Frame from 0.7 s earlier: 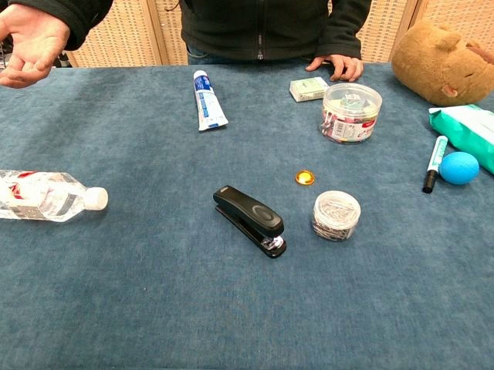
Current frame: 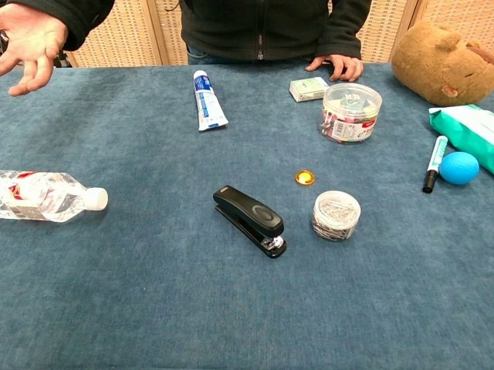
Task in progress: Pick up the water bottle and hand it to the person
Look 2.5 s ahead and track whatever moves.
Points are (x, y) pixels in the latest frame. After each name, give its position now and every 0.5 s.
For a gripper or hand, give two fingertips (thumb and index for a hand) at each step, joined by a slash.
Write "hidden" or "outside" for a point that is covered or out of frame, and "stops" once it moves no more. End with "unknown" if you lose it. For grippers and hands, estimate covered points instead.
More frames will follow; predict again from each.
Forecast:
clear plastic water bottle: (42, 196) (42, 196) (43, 178) (16, 59) (8, 9) (17, 11)
black robot gripper: outside (22, 131)/(0, 202) (26, 152)/(3, 202) outside outside outside
left hand: (0, 32)/(0, 76) (0, 31)/(0, 73) (0, 35)/(0, 75) (0, 34)/(0, 72) (0, 27)/(0, 64) (0, 15)/(2, 34)

